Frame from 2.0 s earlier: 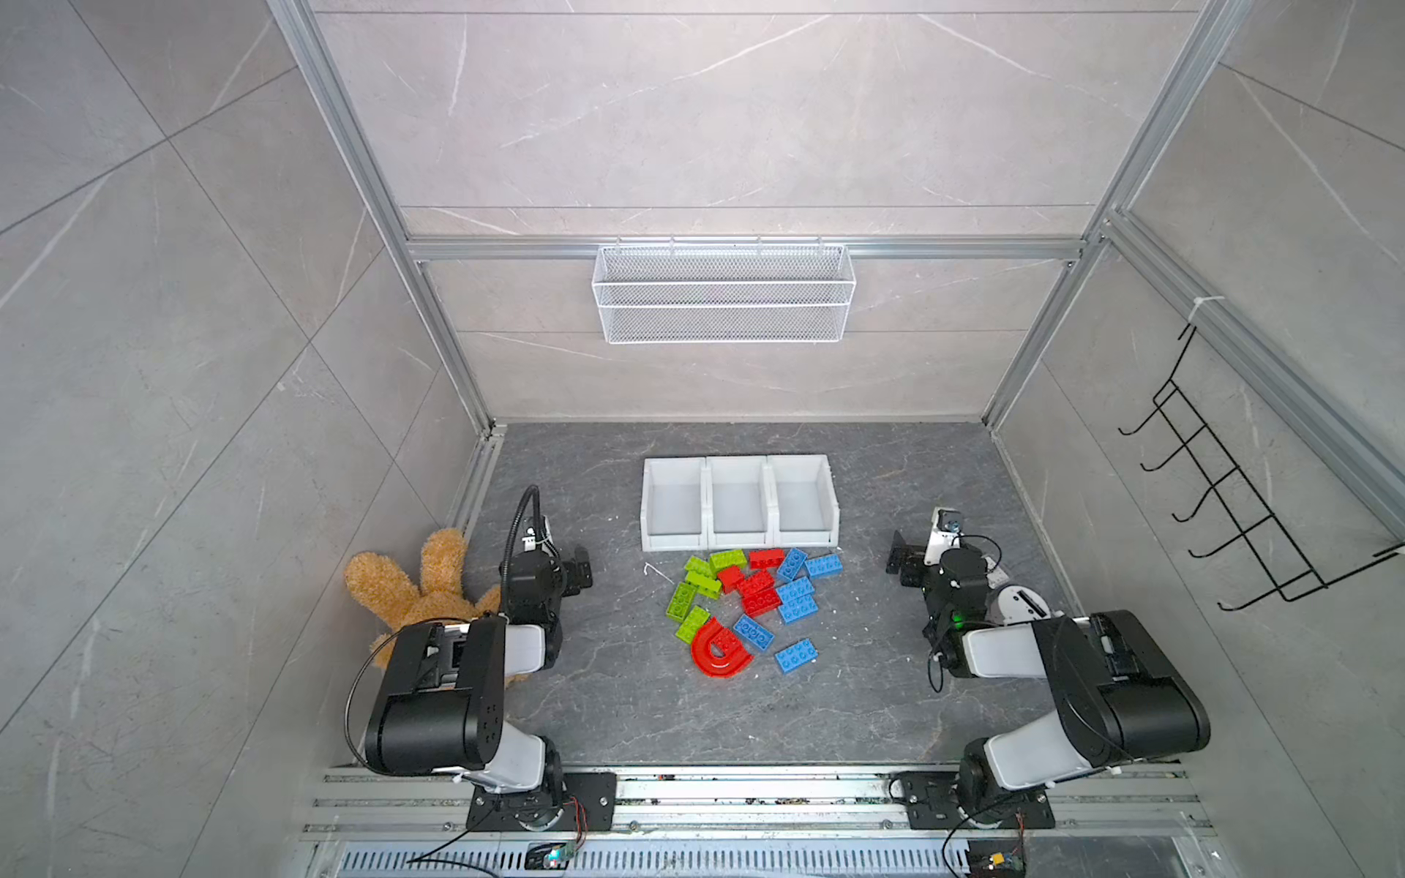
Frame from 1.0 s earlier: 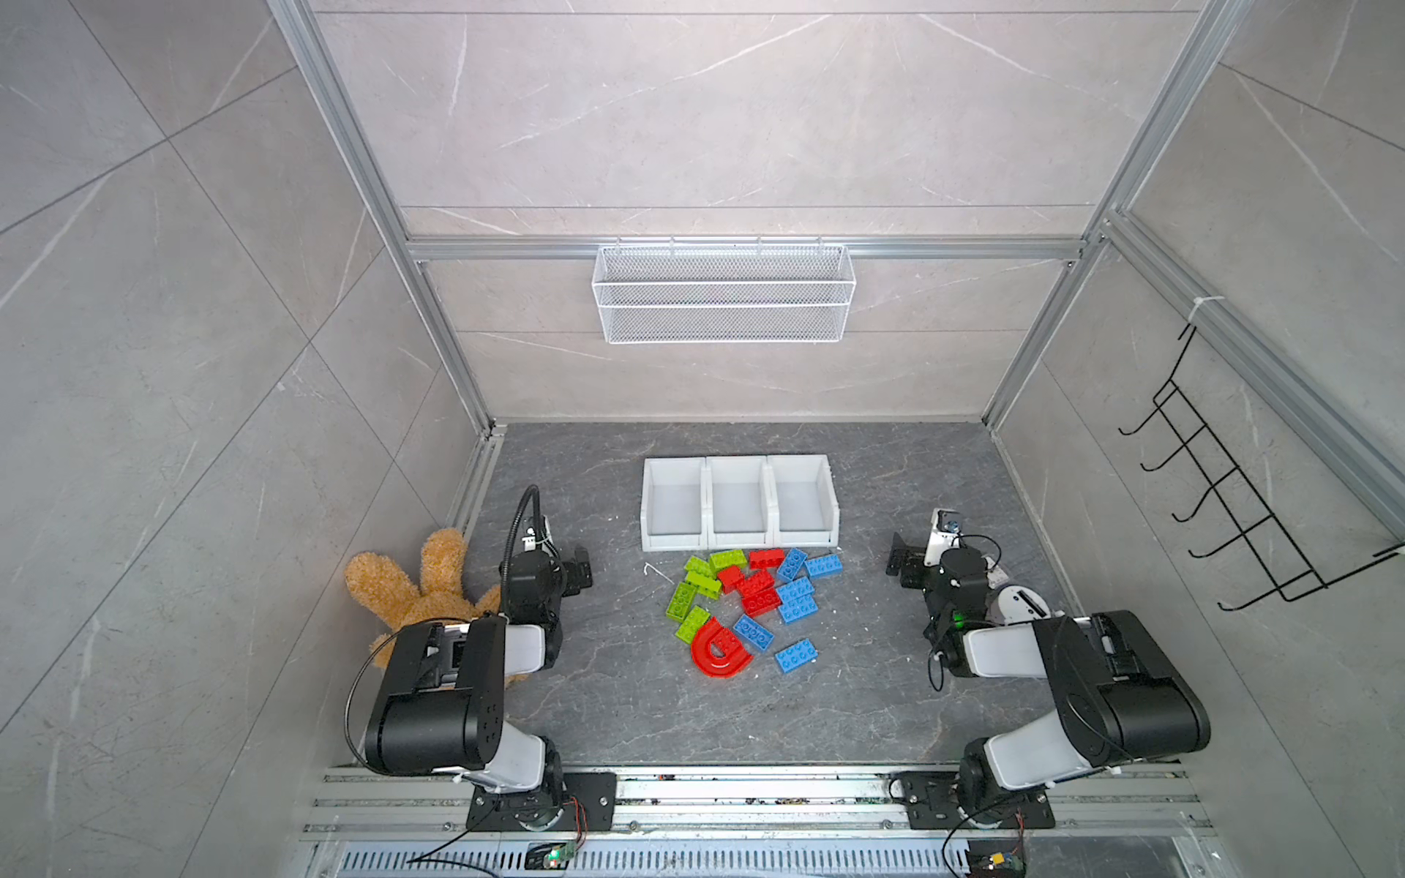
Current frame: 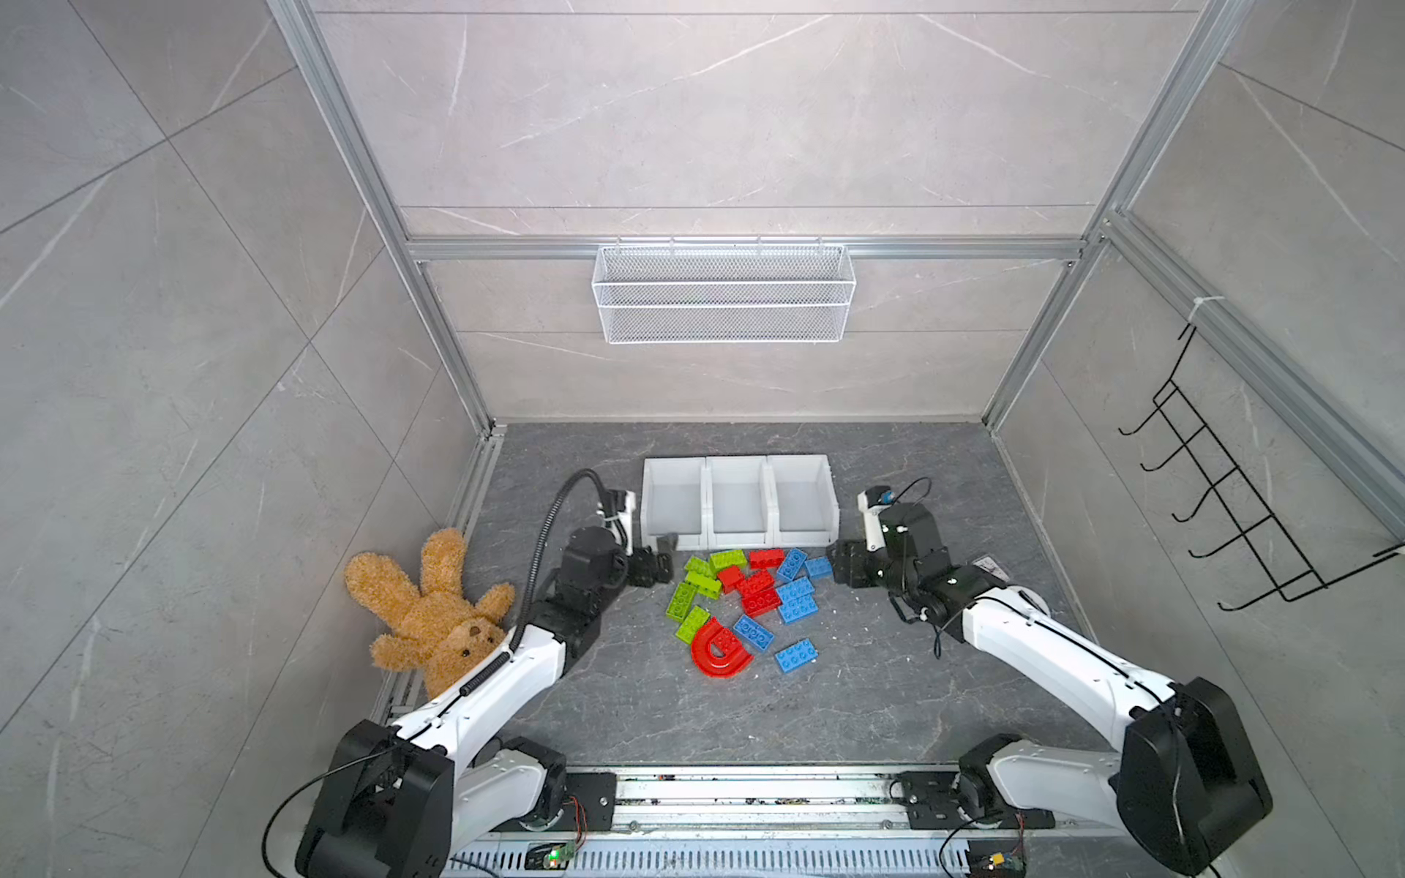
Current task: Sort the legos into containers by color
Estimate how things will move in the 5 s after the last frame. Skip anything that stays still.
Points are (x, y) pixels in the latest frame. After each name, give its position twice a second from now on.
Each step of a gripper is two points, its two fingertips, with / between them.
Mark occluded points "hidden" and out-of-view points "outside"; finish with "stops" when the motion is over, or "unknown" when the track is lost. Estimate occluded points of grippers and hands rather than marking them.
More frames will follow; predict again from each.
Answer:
blue lego brick: (797, 654) hidden hidden hidden hidden hidden hidden hidden hidden hidden (795, 520)
right gripper: (834, 562)/(834, 544) (779, 665)/(768, 643) (786, 674)/(771, 652) (786, 667)/(777, 652) (791, 630)/(783, 615) (794, 551)/(789, 535) (793, 523)/(790, 507) (787, 524)/(785, 507) (780, 540)/(776, 517) (763, 605)/(752, 585) (761, 644)/(746, 626)

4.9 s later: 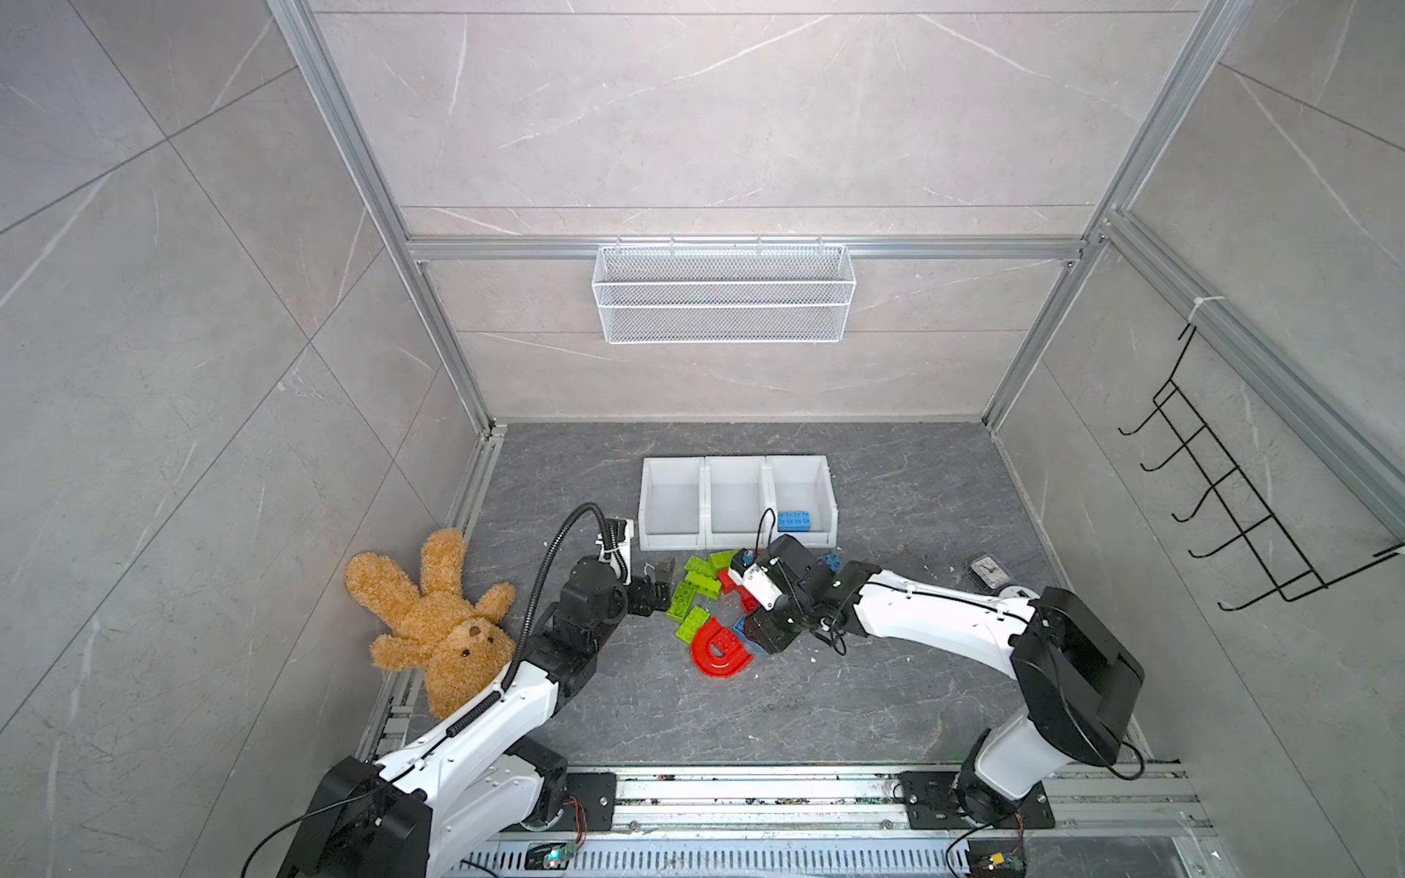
blue lego brick: (751, 632) (749, 630) (749, 628) (755, 615) (762, 575) (773, 543) (784, 511) stops
right gripper: (762, 643)/(746, 626) (756, 645)/(744, 626) (753, 639)/(746, 626) (760, 628)/(753, 615) (768, 588)/(762, 575) (779, 554)/(774, 539) (789, 520)/(786, 503) (797, 535)/(794, 516) (805, 559)/(800, 539) (792, 608)/(784, 586) (788, 618)/(779, 596)

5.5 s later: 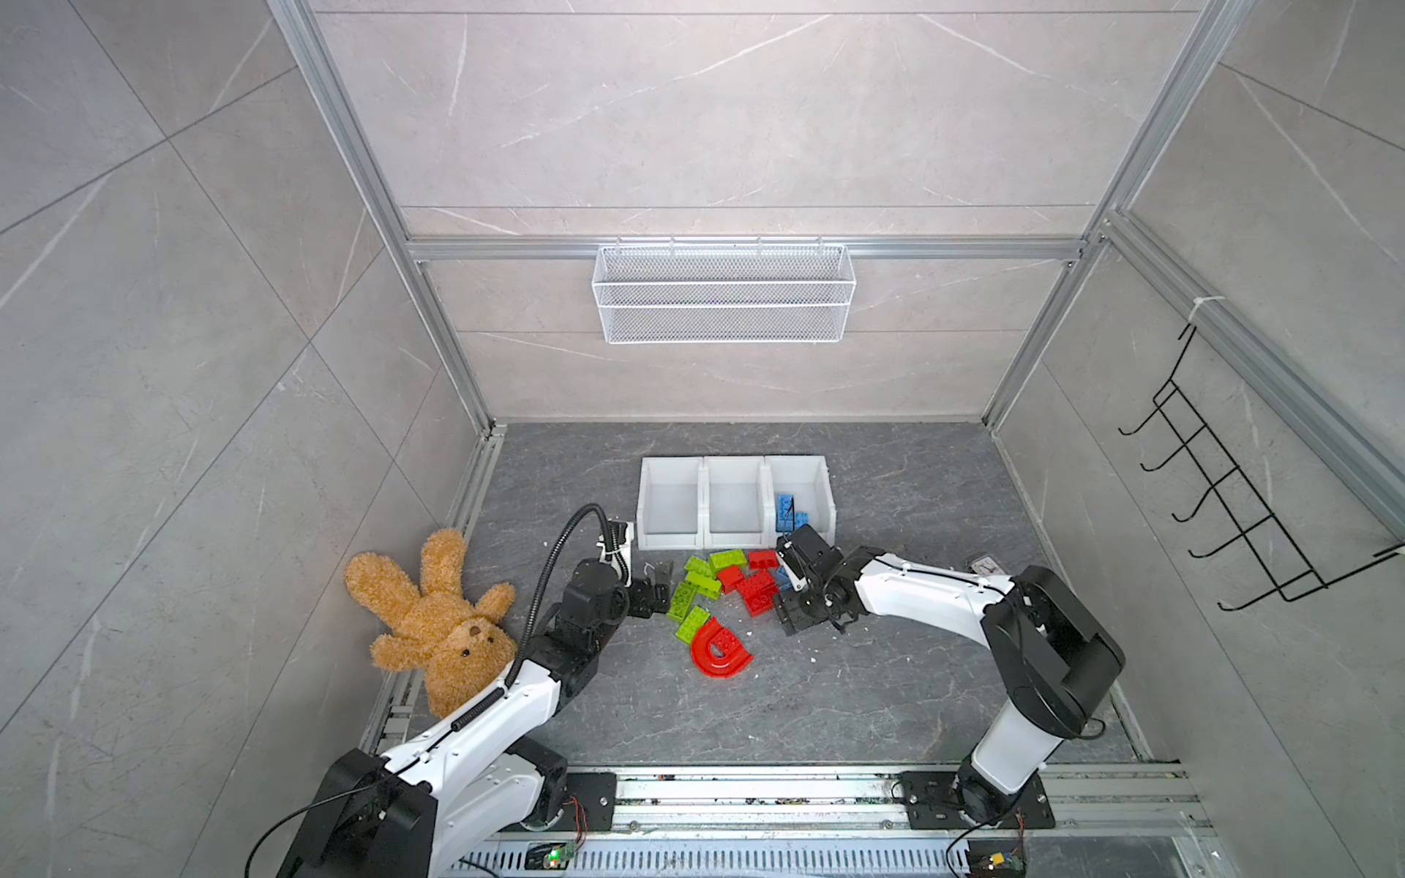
right gripper: (786, 621)/(777, 599) (786, 619)/(778, 600) (786, 613)/(780, 597) (789, 593)/(782, 578) (784, 536)/(780, 520) (781, 487)/(778, 471) (779, 482)/(777, 463) (789, 498)/(787, 476) (817, 554)/(815, 532) (809, 570)/(802, 546) (806, 573)/(799, 549)

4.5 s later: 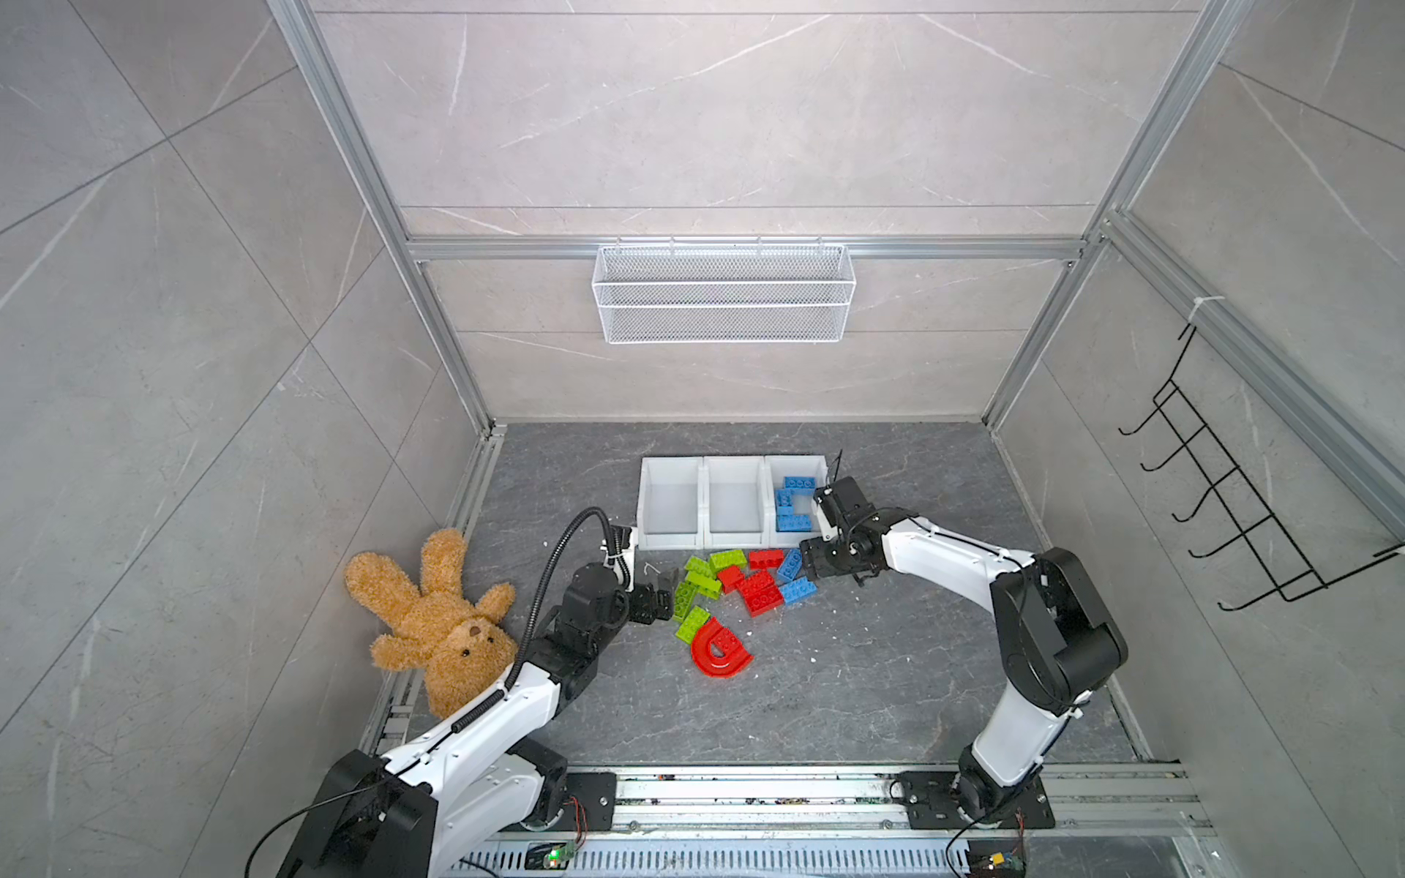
right gripper: (808, 571)/(801, 547) (806, 573)/(799, 549) (810, 579)/(804, 558) (808, 575)/(804, 558) (814, 573)/(810, 555) (830, 569)/(825, 553) (803, 523)/(800, 508) (786, 494)/(784, 479) (783, 498)/(781, 479) (783, 511)/(778, 488) (793, 588)/(782, 569)

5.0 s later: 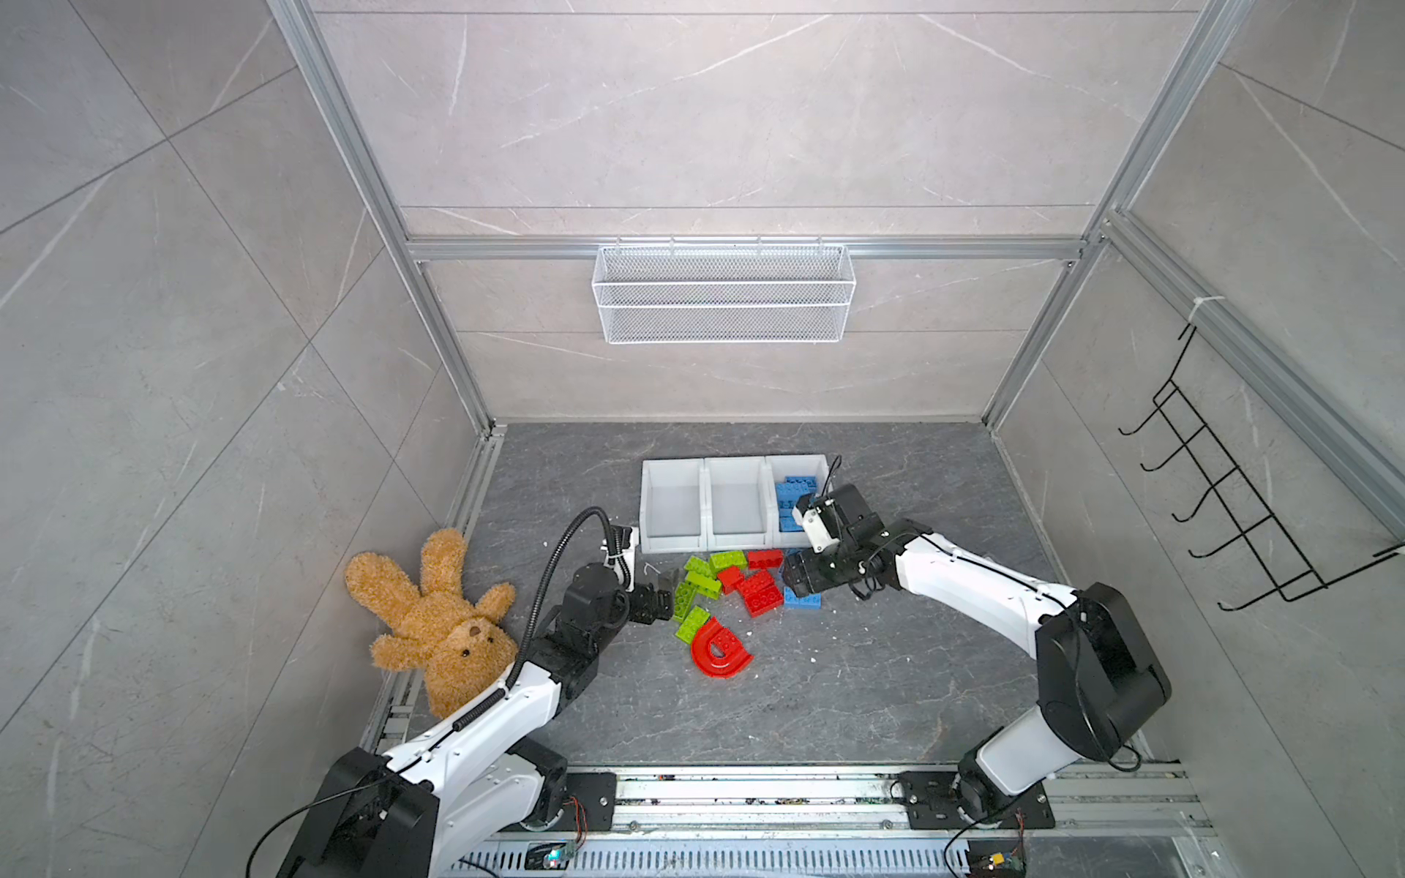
right gripper: (793, 588)/(782, 569) (786, 597)/(773, 577) (791, 614)/(777, 596) (797, 619)/(788, 597) (793, 621)/(784, 597) (795, 617)/(788, 601) (802, 602)/(795, 587) (805, 531)/(800, 515) (799, 512)/(794, 497) (796, 521)/(792, 500) (791, 555)/(787, 533)

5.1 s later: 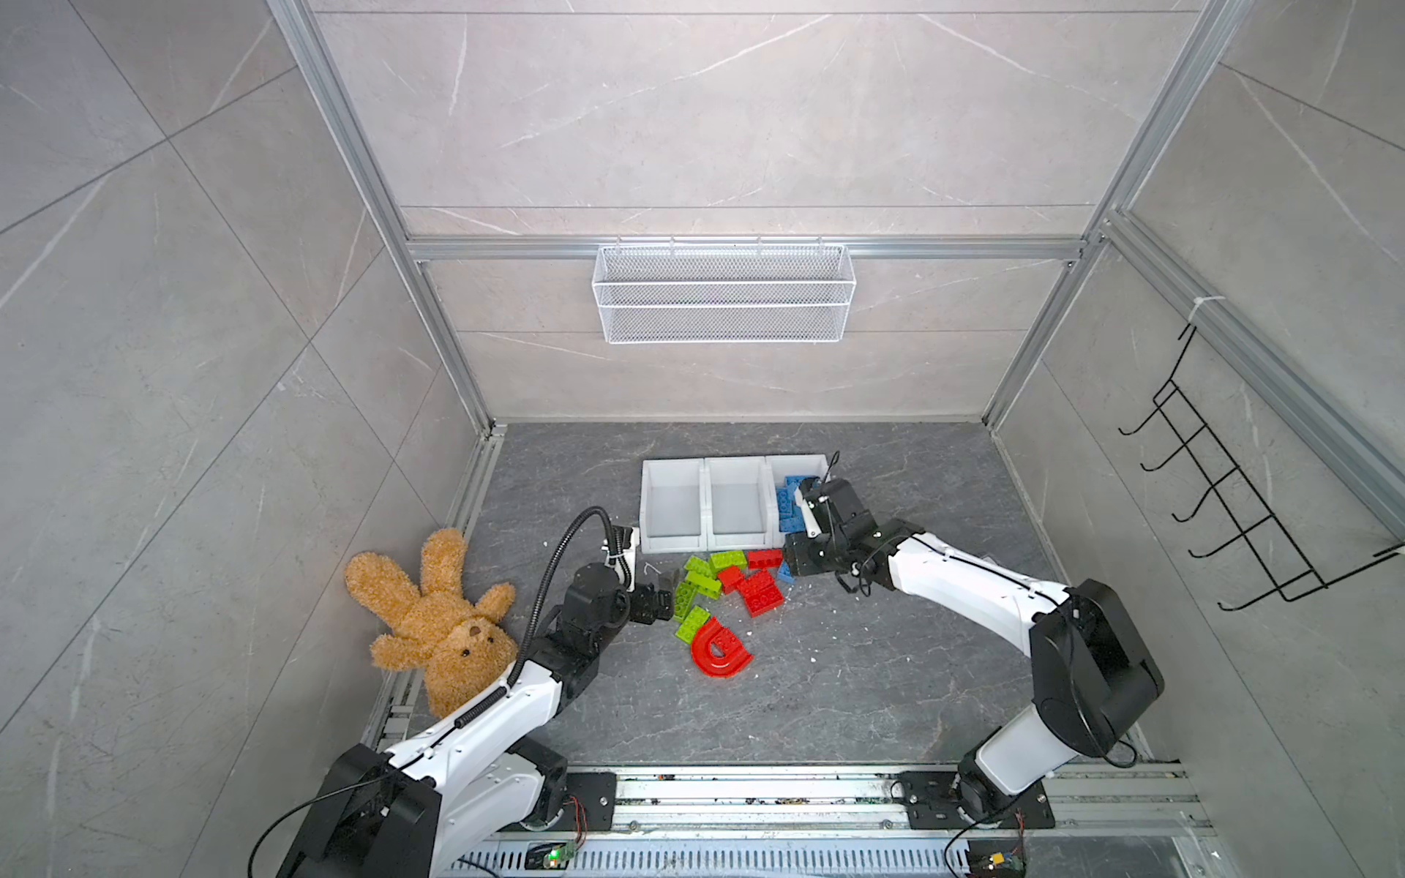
right gripper: (790, 562)/(786, 540) (786, 573)/(782, 549) (788, 573)/(784, 551) (821, 577)/(817, 555) (820, 580)/(814, 557) (810, 583)/(803, 559) (810, 580)/(805, 560) (812, 582)/(806, 564) (809, 539)/(803, 525) (804, 520)/(798, 506) (797, 515)/(793, 500)

